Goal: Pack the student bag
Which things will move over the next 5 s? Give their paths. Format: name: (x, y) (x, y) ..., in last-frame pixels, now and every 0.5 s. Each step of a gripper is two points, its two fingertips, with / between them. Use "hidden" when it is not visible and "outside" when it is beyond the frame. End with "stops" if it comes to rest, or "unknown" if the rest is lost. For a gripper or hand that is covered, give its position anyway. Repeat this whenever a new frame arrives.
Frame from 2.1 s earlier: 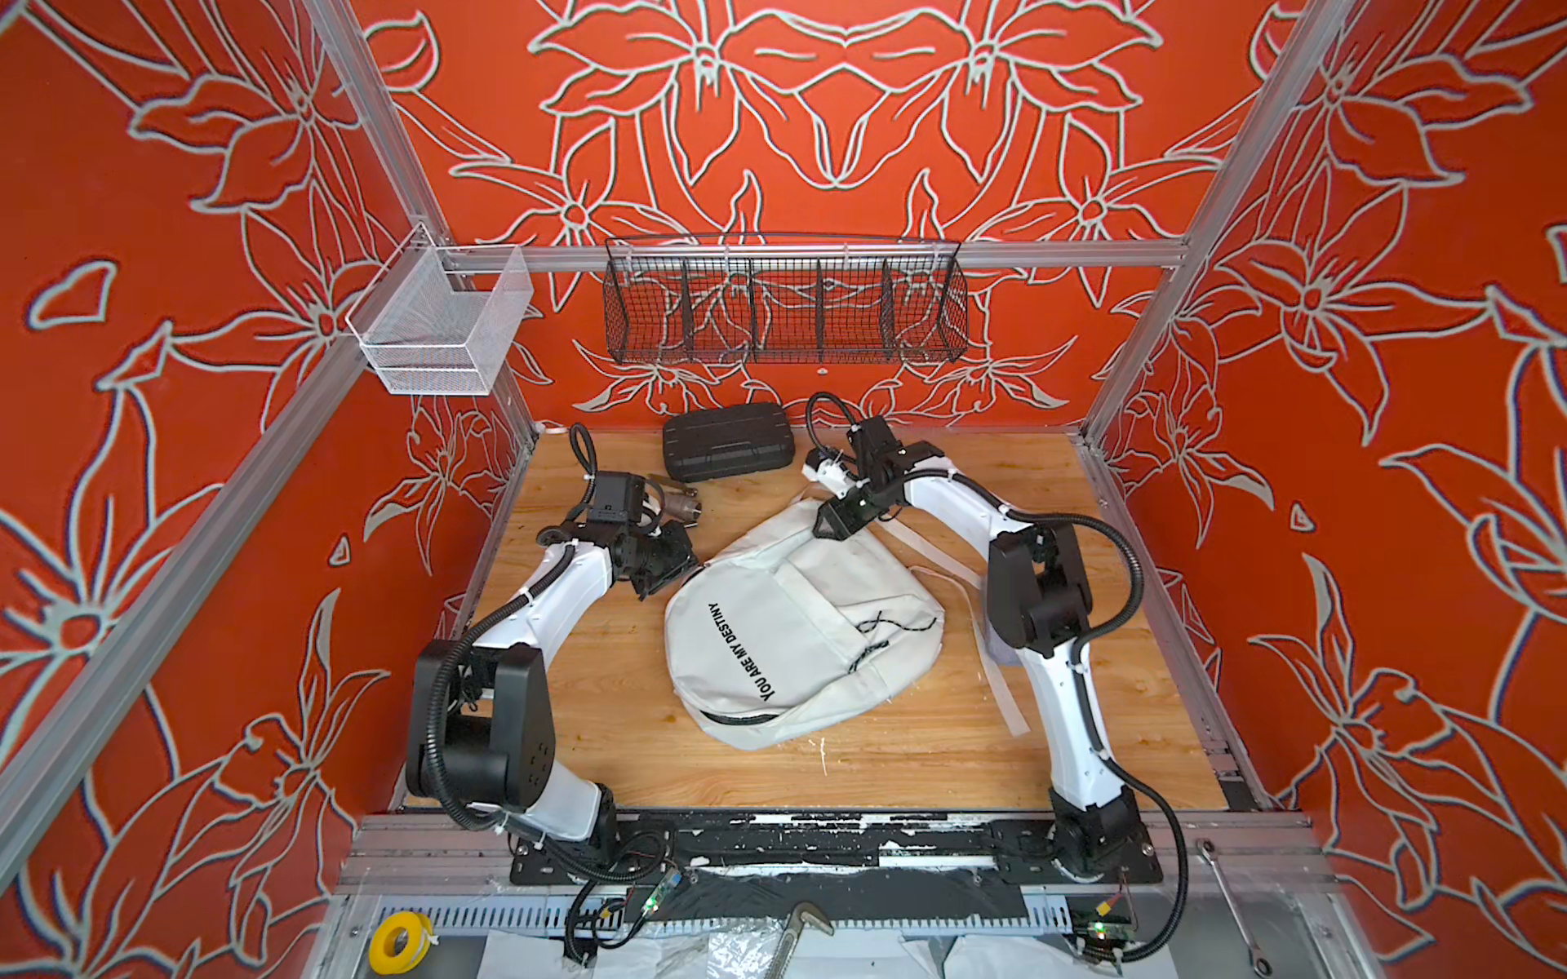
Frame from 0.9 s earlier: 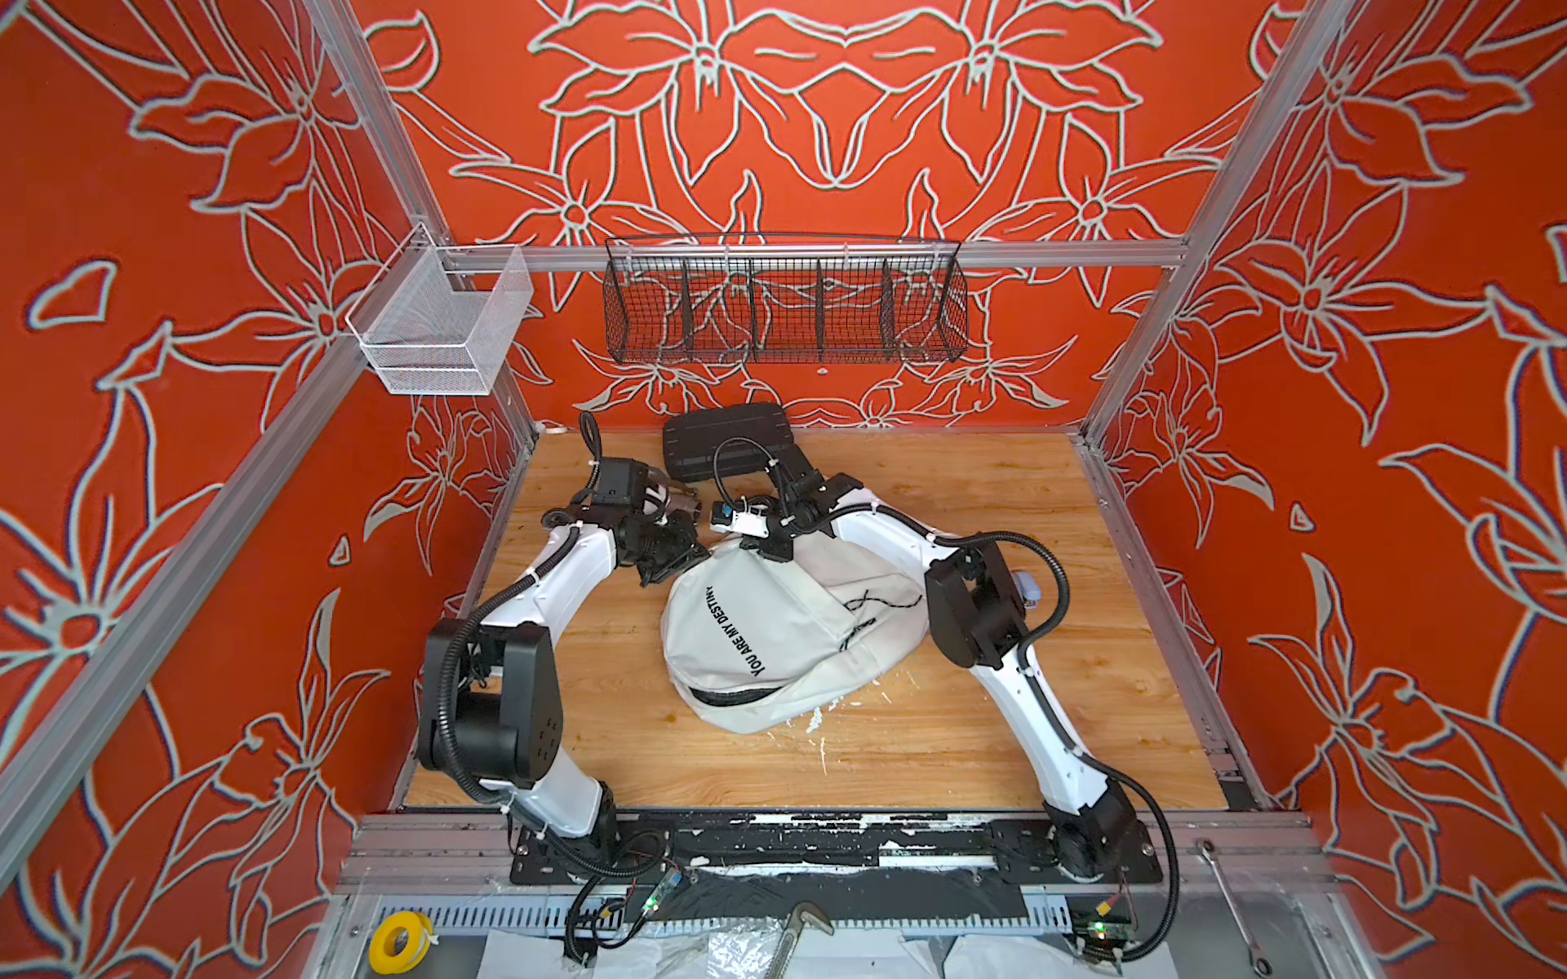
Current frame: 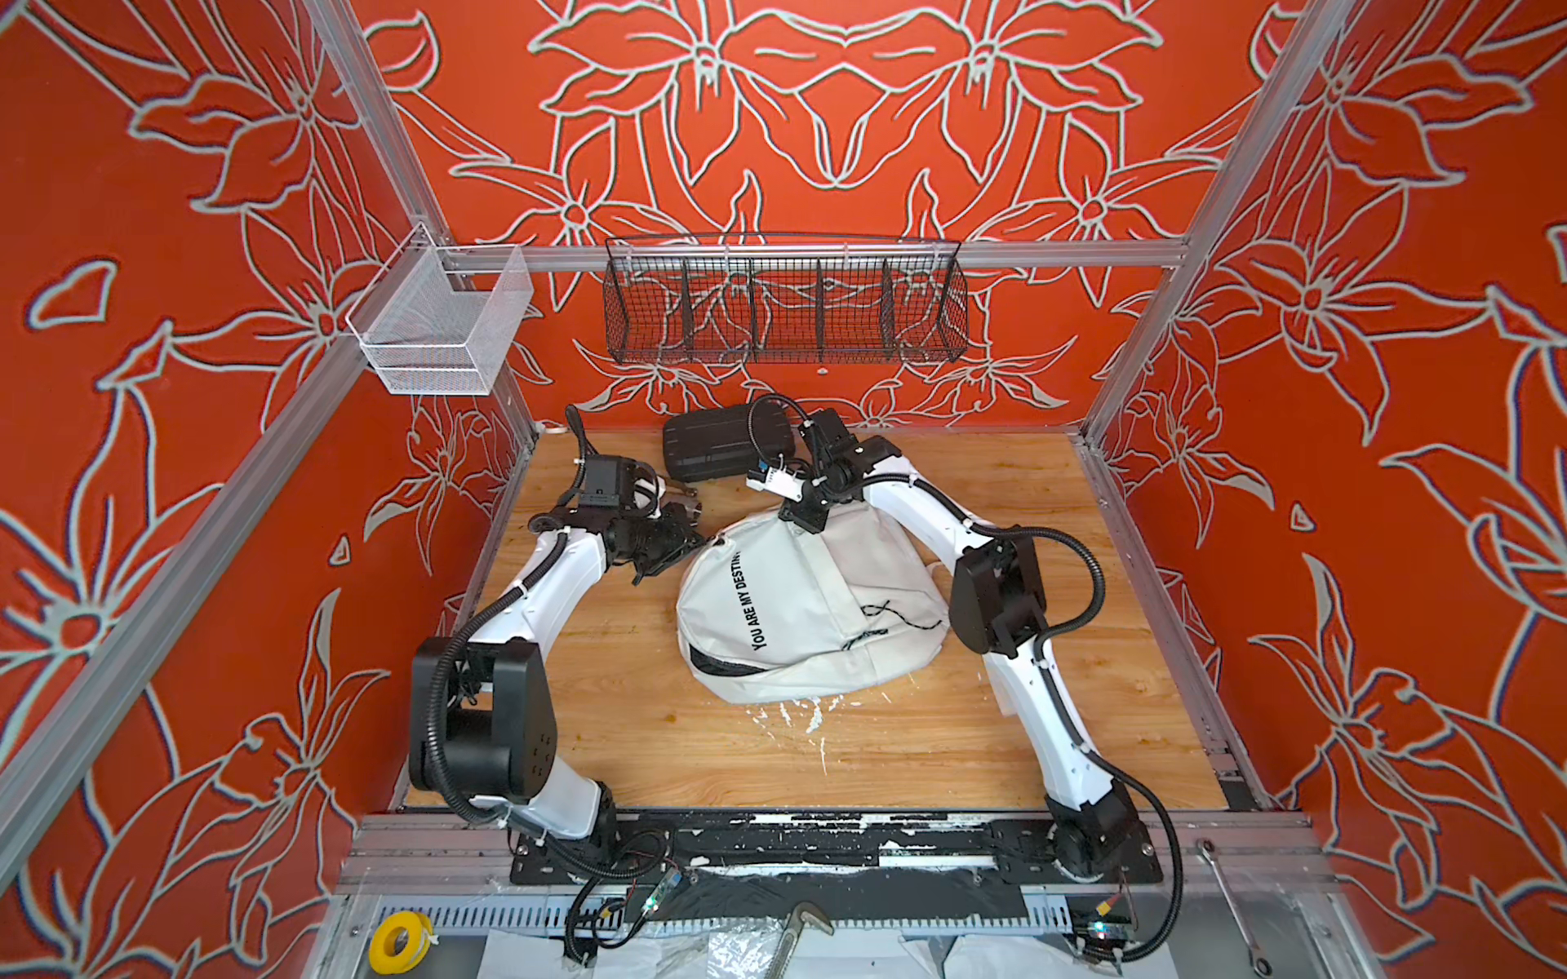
white backpack with black lettering: (810, 605) (835, 590) (842, 594) (837, 590) (825, 576) (818, 533) (818, 488) (825, 496) (849, 515) (847, 531) (842, 548)
left gripper: (708, 538)/(703, 546) (705, 531)/(700, 538) (731, 513)/(726, 520) (739, 500)/(735, 508) (739, 480)/(735, 487) (737, 441)/(733, 449) (733, 402)/(731, 411) (747, 374)/(747, 383) (757, 428)/(755, 437) (769, 419)/(766, 428) (818, 401)/(815, 411)
right gripper: (783, 516)/(791, 524) (823, 504)/(830, 512) (816, 508)/(823, 515) (777, 504)/(784, 510) (757, 484)/(764, 491) (778, 427)/(783, 435) (818, 368)/(820, 377) (859, 377)/(861, 386) (918, 407)/(920, 417) (913, 411)/(916, 423) (862, 419)/(867, 426)

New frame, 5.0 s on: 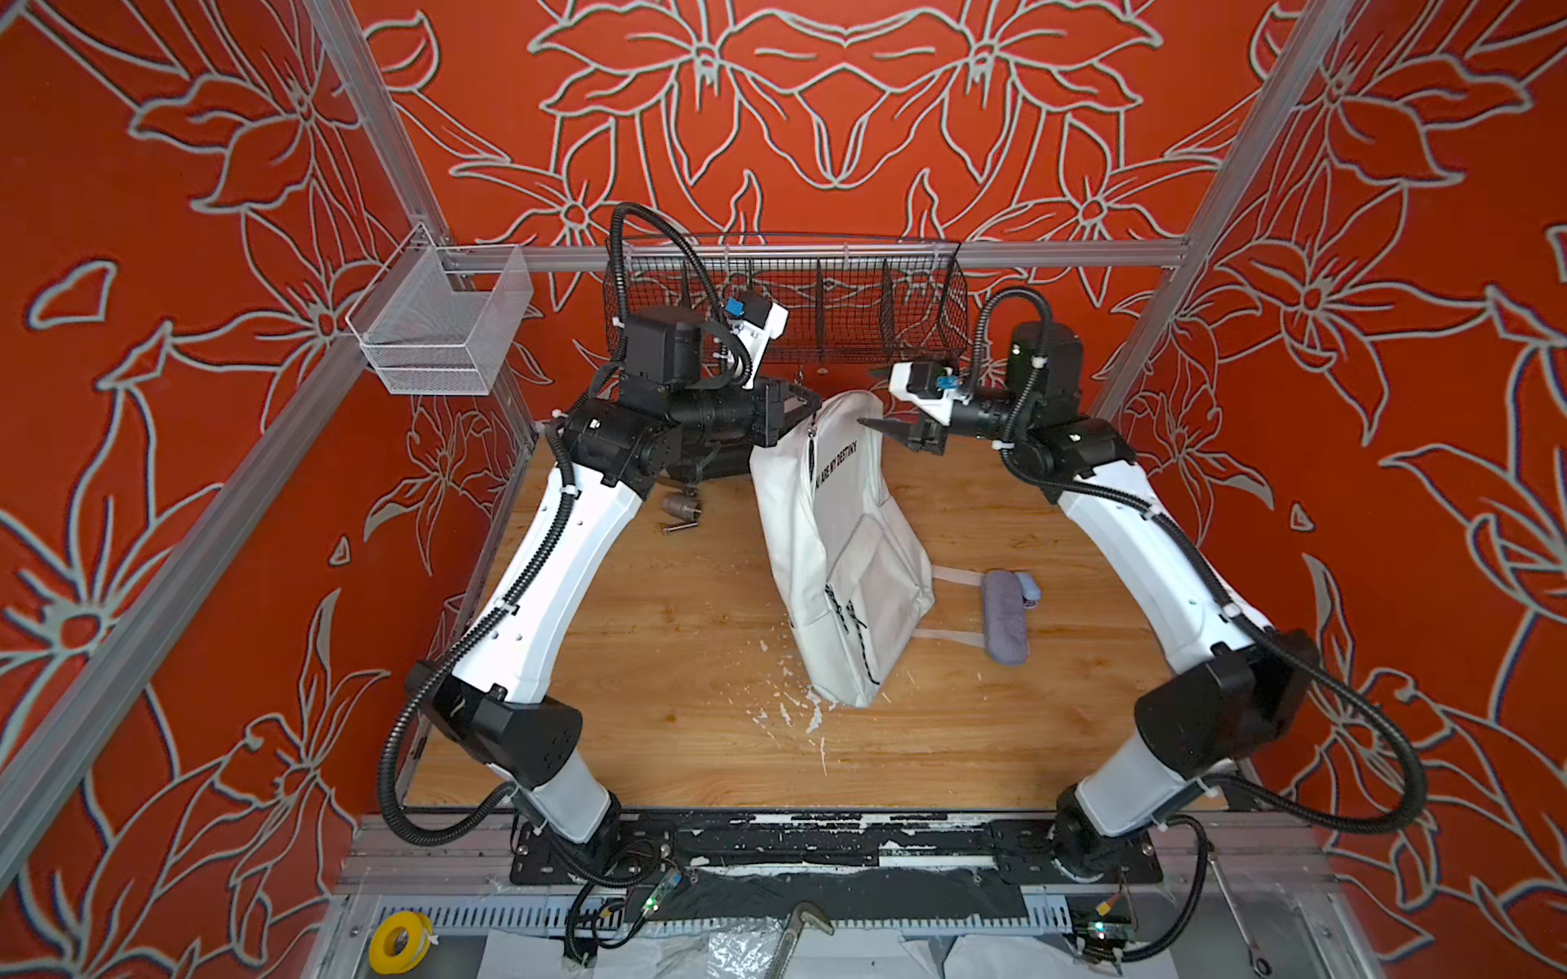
white backpack with black lettering: (842, 548) (838, 528) (833, 509) (837, 485) (850, 470) (857, 477) (877, 480) (852, 463) (835, 507) (834, 532) (832, 555)
left gripper: (818, 401)/(815, 411) (815, 400)/(812, 410) (812, 400)/(810, 409) (806, 411)/(803, 420) (799, 442)/(796, 452) (801, 477)/(798, 487) (815, 509)/(810, 524) (796, 502)/(786, 526) (798, 470)/(791, 489) (783, 515)/(777, 532) (768, 555)/(764, 569)
right gripper: (862, 419)/(867, 426) (849, 404)/(854, 413) (835, 390)/(840, 400) (850, 365)/(854, 375) (883, 344)/(886, 354) (881, 355)/(884, 365) (869, 362)/(872, 372) (847, 357)/(850, 367) (820, 392)/(825, 401) (801, 412)/(806, 422) (790, 439)/(796, 449)

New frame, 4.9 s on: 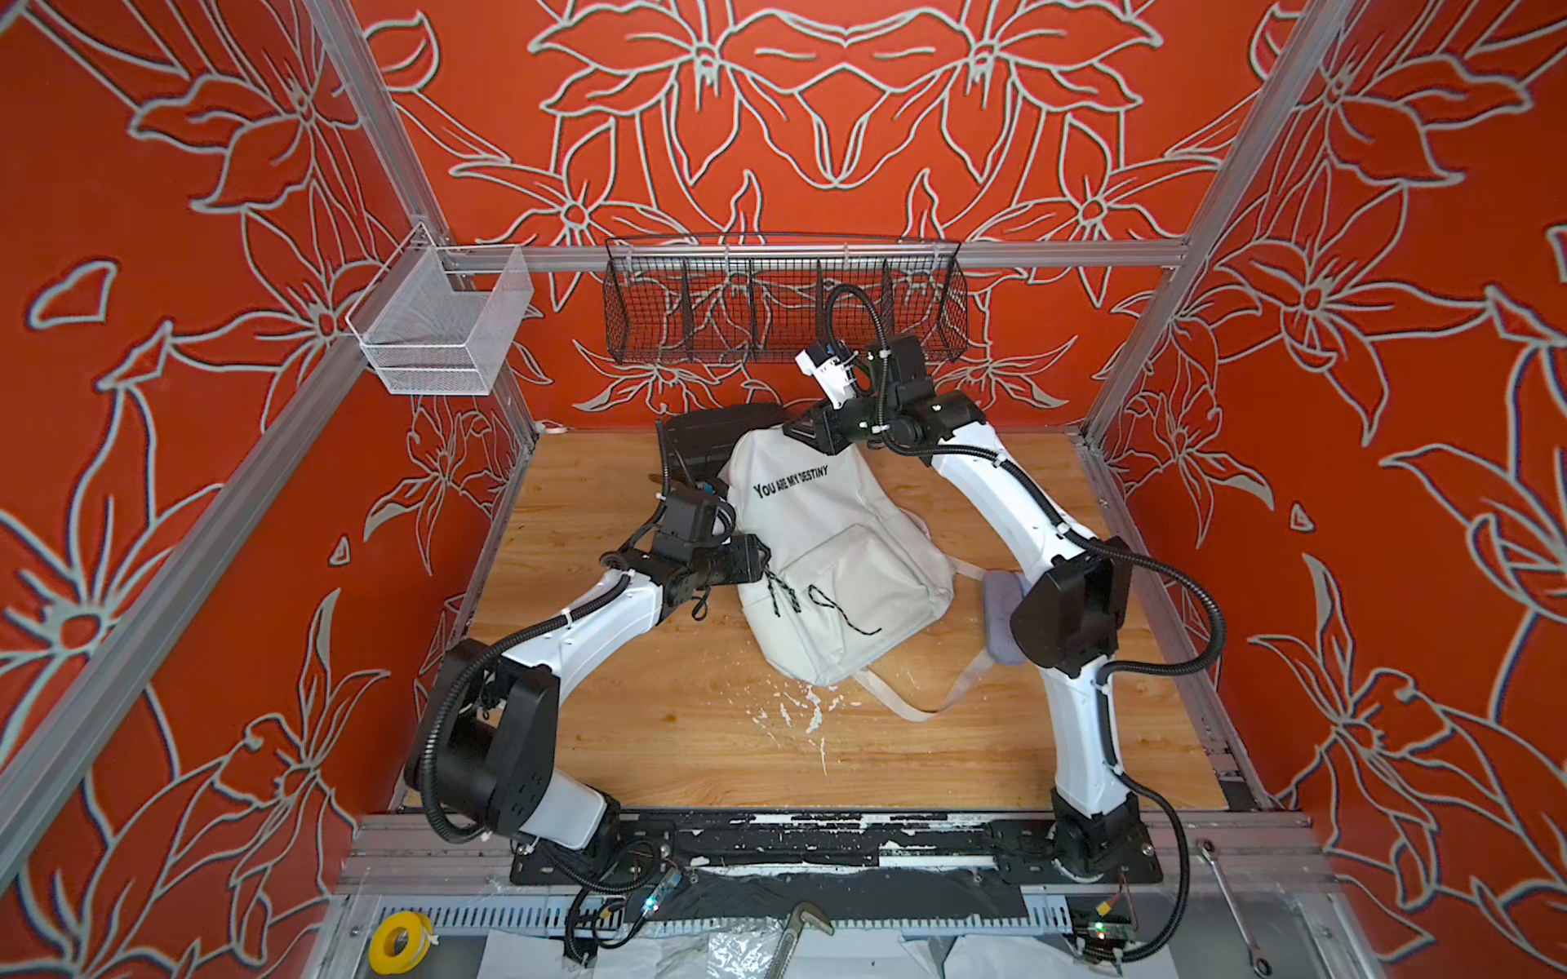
white backpack with black lettering: (832, 553) (832, 563) (830, 563) (830, 563) (829, 564) (823, 567) (810, 573) stops
left gripper: (771, 551)/(766, 565) (757, 570)/(754, 585) (785, 607)/(780, 622) (788, 619)/(783, 634) (766, 615)/(762, 629) (752, 617)/(748, 629) (735, 619)/(732, 629) (721, 614)/(719, 624) (711, 611)/(708, 625) (731, 597)/(724, 624) (804, 586)/(791, 606)
right gripper: (786, 428)/(791, 438) (808, 482)/(818, 494) (827, 579)/(842, 590) (818, 602)/(832, 612) (830, 600)/(841, 609) (833, 594)/(842, 601) (840, 587)/(847, 592) (875, 560)/(883, 565) (893, 554)/(900, 559) (901, 545)/(909, 552) (919, 549)/(938, 562)

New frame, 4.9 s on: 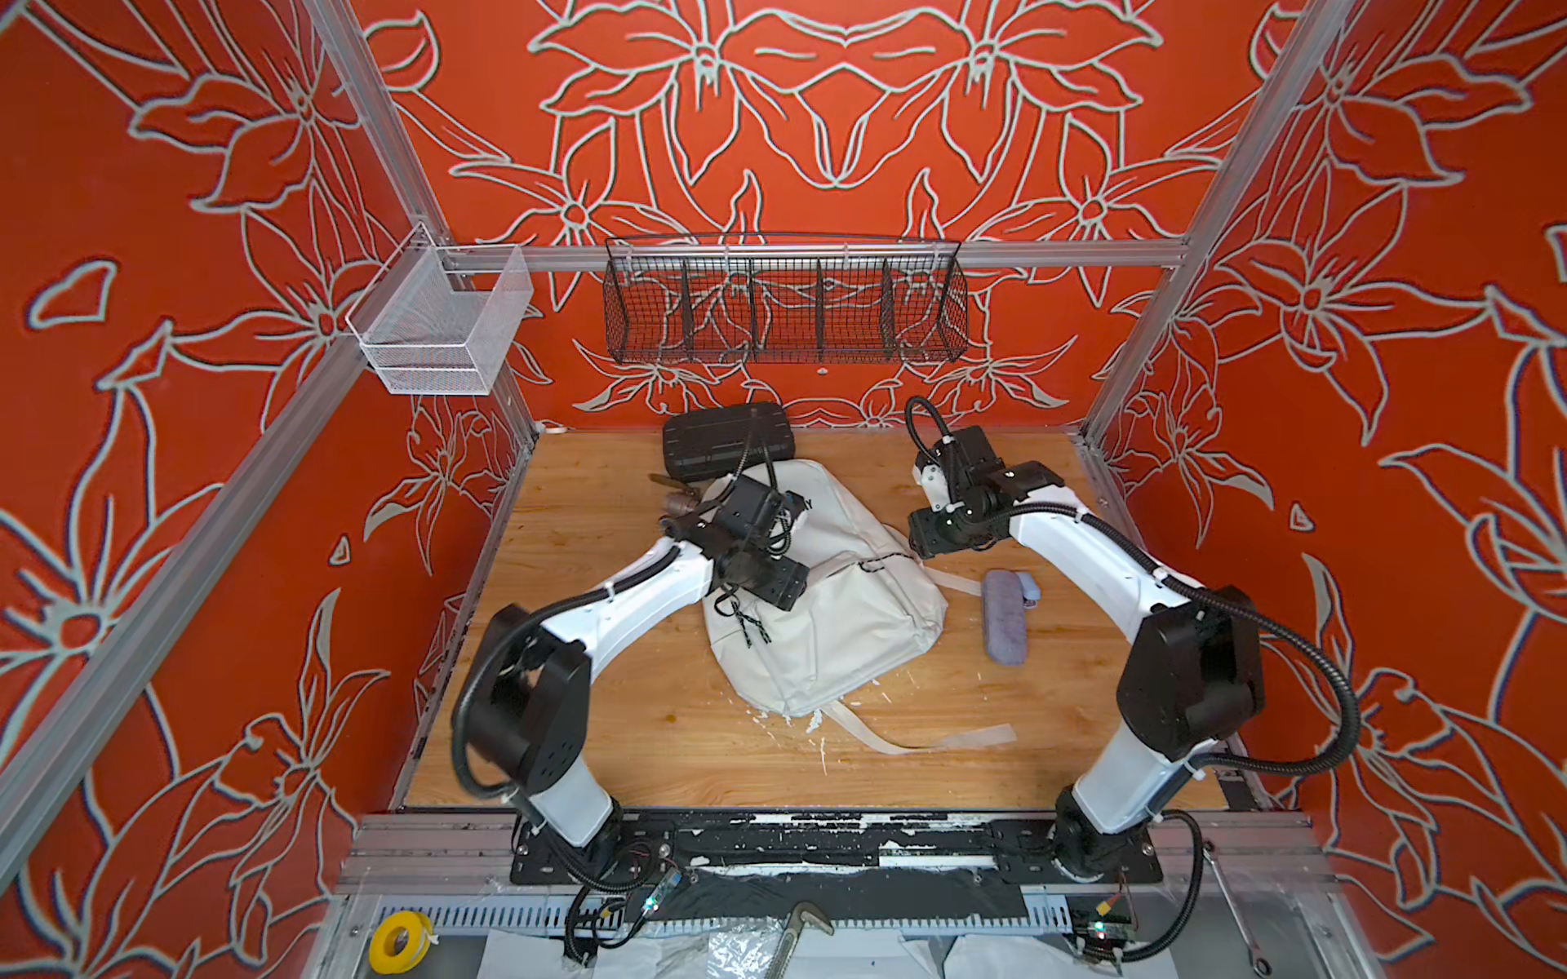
lavender pencil case: (1006, 617) (1006, 617) (1006, 617) (1006, 617) (1006, 617) (975, 578) (881, 527) (832, 523) (812, 524) (807, 532) (802, 549)
left gripper: (803, 585)/(791, 605) (807, 592)/(791, 610) (793, 587)/(776, 599) (783, 587)/(774, 592) (779, 583)/(772, 586) (777, 579)/(769, 581) (784, 578)/(777, 580) (789, 569)/(782, 574) (789, 565)/(782, 570) (796, 559)/(789, 566) (798, 538)/(793, 548)
right gripper: (911, 541)/(923, 556) (953, 583)/(1000, 587) (975, 607)/(1036, 607) (984, 612)/(1035, 614) (986, 612)/(1032, 614) (955, 573)/(984, 585) (865, 534)/(890, 550) (819, 534)/(843, 543) (802, 537)/(826, 543) (799, 548)/(823, 551) (792, 559)/(817, 561)

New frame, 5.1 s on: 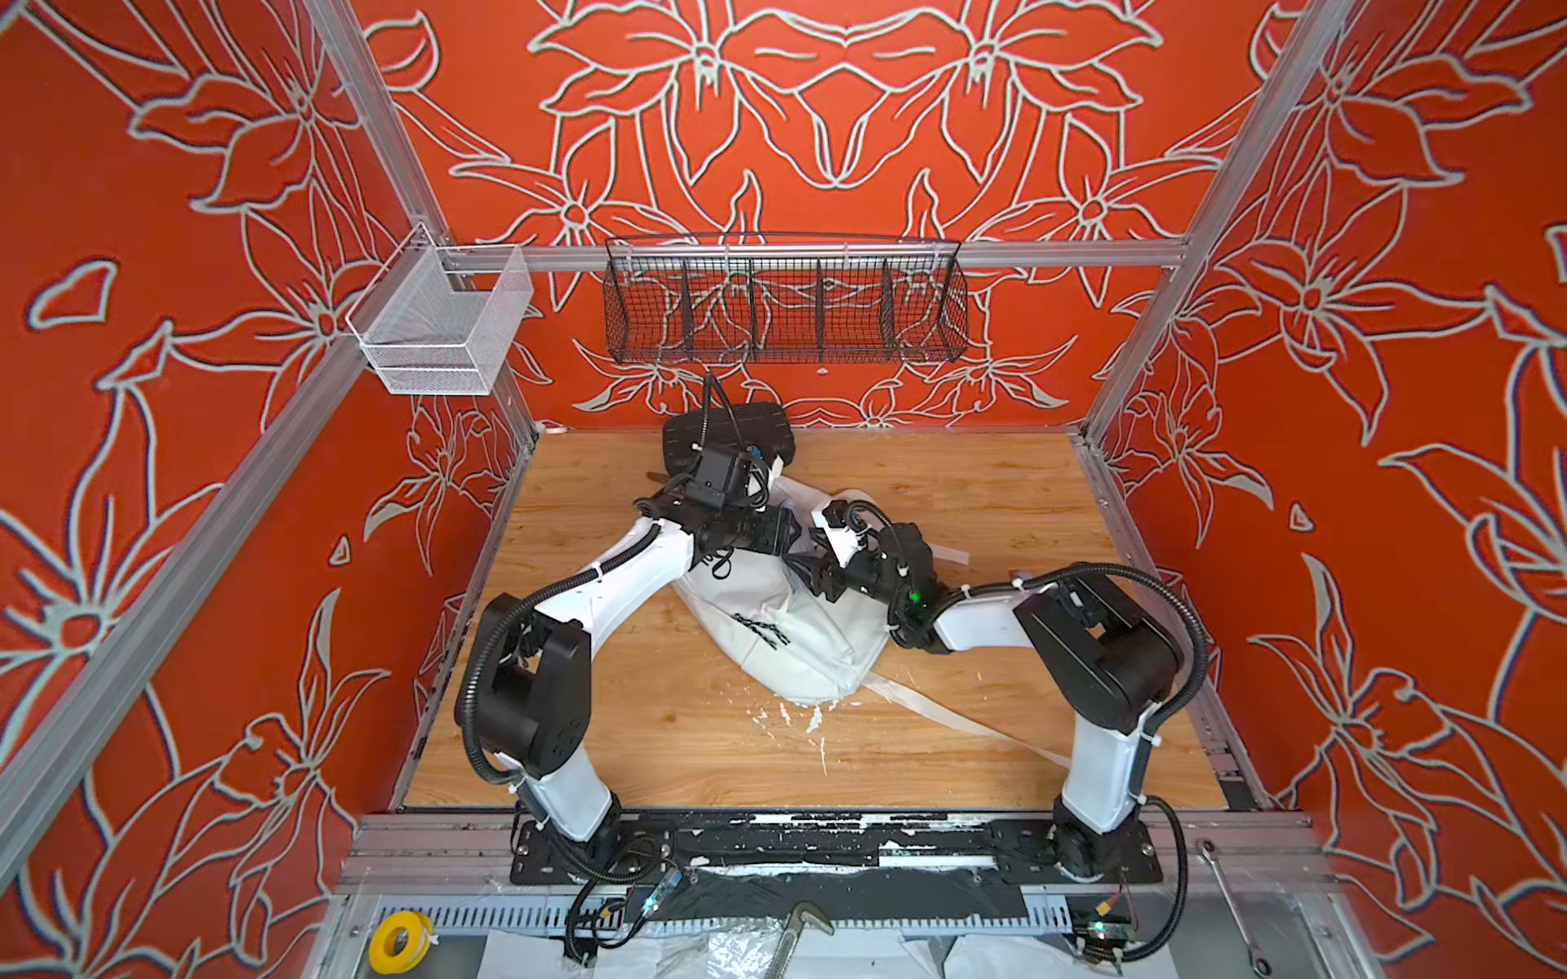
white backpack with black lettering: (788, 590) (787, 588) (786, 587) (786, 587) (786, 587) (778, 575) (774, 569) stops
lavender pencil case: (801, 553) (795, 554) (790, 556) (788, 556) (783, 553) (771, 547) (765, 544) stops
left gripper: (798, 534)/(793, 543) (789, 536)/(784, 545) (780, 538)/(776, 546) (778, 538)/(773, 546) (781, 538)/(776, 546) (763, 538)/(758, 548) (759, 536)/(754, 546) (757, 536)/(752, 546) (752, 548)/(747, 558) stops
right gripper: (791, 560)/(815, 563) (785, 560)/(809, 562) (780, 560)/(803, 559) (778, 560)/(801, 554) (793, 563)/(815, 573) (812, 565)/(824, 577) (815, 569)/(825, 582) (823, 580)/(833, 592) (808, 573)/(818, 583) (788, 551)/(796, 563) (777, 539)/(785, 551)

